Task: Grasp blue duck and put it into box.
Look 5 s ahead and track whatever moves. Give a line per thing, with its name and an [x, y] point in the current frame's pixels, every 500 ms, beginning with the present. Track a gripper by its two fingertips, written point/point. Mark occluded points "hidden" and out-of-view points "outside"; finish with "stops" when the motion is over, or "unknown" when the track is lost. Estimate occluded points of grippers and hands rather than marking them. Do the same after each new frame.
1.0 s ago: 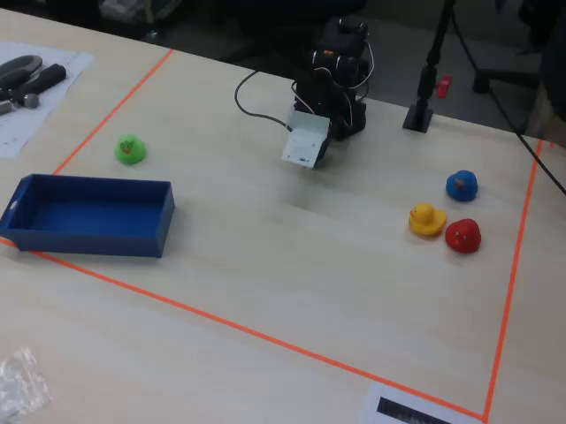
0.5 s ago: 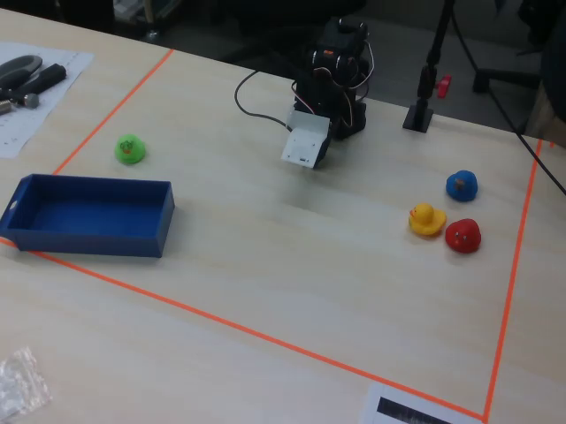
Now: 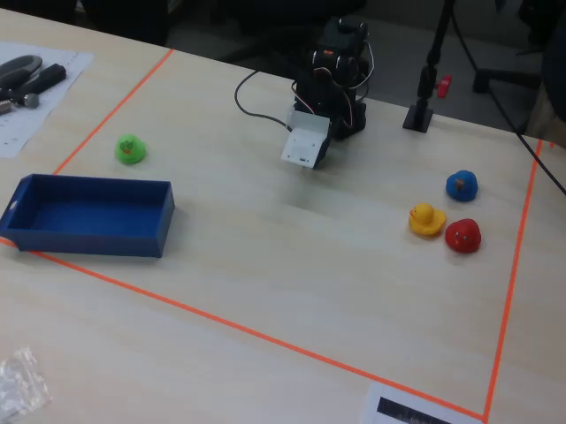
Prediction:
blue rubber duck: [462, 185] [462, 185] [462, 185] [462, 185] hidden hidden hidden hidden [452, 183] [427, 163] [385, 151]
gripper: [305, 168]/[307, 169] [305, 168]/[307, 169] [305, 168]/[307, 169] [313, 168]/[313, 168] [436, 129]/[460, 123] [460, 177]/[491, 171] [440, 186]/[470, 183] [446, 188]/[475, 185] [446, 195]/[453, 195] [442, 174]/[447, 173] [366, 161]/[371, 161]

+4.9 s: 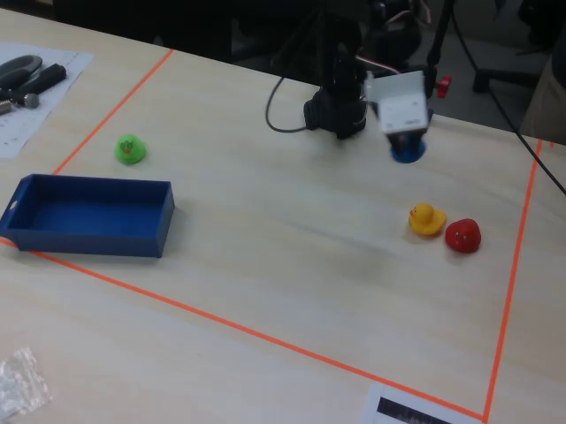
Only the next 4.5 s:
blue rubber duck: [408, 148] [293, 164] [178, 181] [124, 198] [111, 215] [118, 221] stops
gripper: [400, 158]/[406, 157] [224, 130]/[228, 131] [151, 164]/[153, 166] [99, 179]/[100, 182] [96, 186]/[102, 195] [107, 144]/[107, 144] [289, 67]/[289, 67] [306, 162]/[306, 162] [307, 167]/[307, 167] [307, 168]/[307, 168]

